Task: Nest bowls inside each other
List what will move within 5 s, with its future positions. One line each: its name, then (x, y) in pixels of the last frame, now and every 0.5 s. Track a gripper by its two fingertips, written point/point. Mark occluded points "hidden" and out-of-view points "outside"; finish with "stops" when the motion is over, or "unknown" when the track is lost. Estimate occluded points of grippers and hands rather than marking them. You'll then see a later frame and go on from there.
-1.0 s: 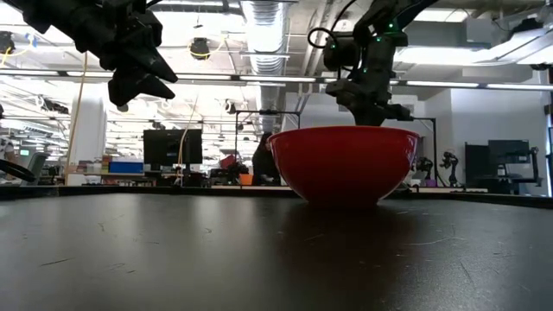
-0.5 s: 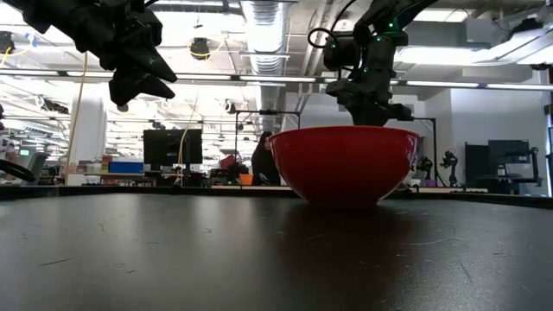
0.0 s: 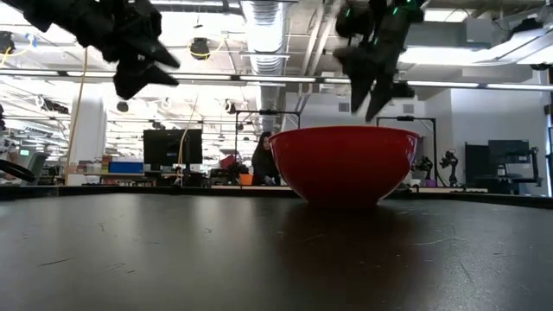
robot's left gripper: (177, 82)/(177, 67) (173, 11)/outside (150, 20)/(143, 4) (149, 77)/(148, 65) (147, 99)/(149, 88) (142, 113)/(146, 100) (127, 139)/(131, 130) stops
robot's right gripper: (352, 116)/(366, 124) (339, 3)/(348, 28) outside (347, 35)/(347, 35) (415, 79)/(415, 80) (443, 115)/(443, 115) (450, 131)/(448, 133) stops

